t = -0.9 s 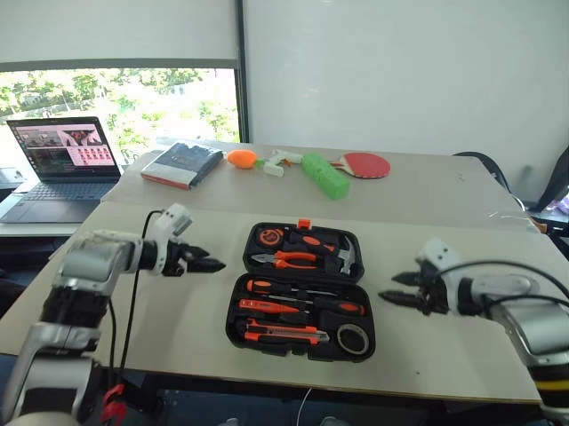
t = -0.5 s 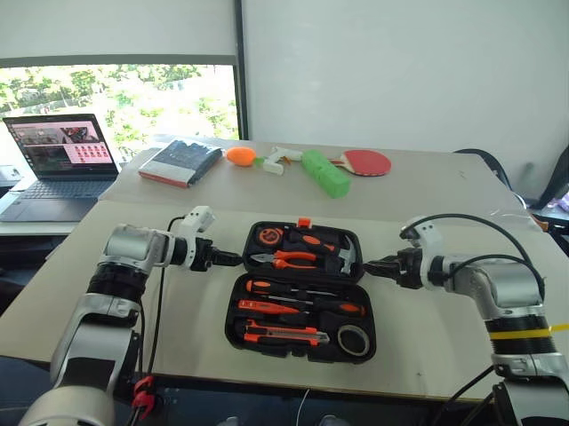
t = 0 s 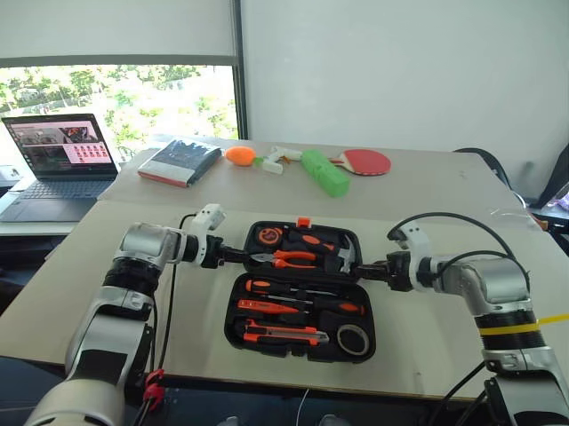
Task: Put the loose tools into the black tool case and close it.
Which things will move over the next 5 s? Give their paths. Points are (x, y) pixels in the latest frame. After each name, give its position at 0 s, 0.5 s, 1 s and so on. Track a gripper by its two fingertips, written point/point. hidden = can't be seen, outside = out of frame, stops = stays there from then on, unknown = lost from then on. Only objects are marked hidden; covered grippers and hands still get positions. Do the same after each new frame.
black tool case: (301, 293) (300, 291) (302, 283) (307, 274) (306, 272) (306, 271) (305, 282) (299, 306) (298, 311) (298, 311) (305, 306)
left gripper: (252, 258)/(250, 254) (248, 256)/(245, 251) (250, 249)/(246, 245) (250, 246)/(246, 241) (248, 244)/(245, 239) (246, 243)/(244, 238) (252, 252)/(241, 237) (213, 283)/(189, 264) (207, 264)/(189, 246) (254, 255)/(248, 248) (260, 261)/(258, 257)
right gripper: (353, 272)/(354, 268) (358, 268)/(360, 264) (362, 264)/(364, 259) (366, 259)/(369, 255) (369, 260)/(372, 255) (372, 262)/(375, 257) (373, 280)/(377, 275) (380, 348)/(396, 314) (371, 380)/(381, 349) (346, 372)/(349, 362) (352, 349)/(353, 346)

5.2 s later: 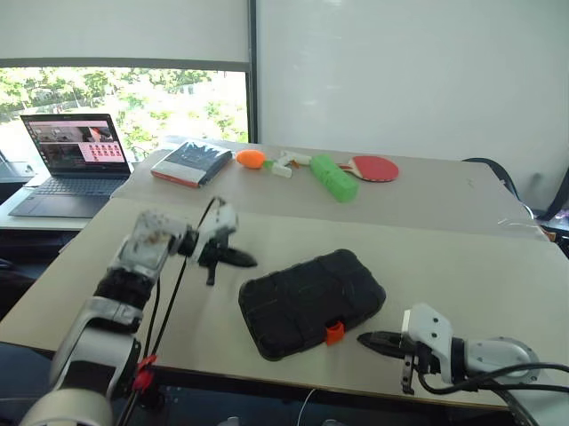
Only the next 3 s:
left gripper: (258, 264)/(255, 261) (306, 277)/(305, 272) (312, 301)/(313, 297) (311, 299)/(313, 294) (311, 295)/(312, 291) stops
right gripper: (357, 340)/(358, 336) (341, 353)/(342, 350) (328, 345)/(330, 342) (326, 343)/(327, 340) (324, 340)/(325, 337) (322, 338)/(323, 334) (321, 334)/(323, 330)

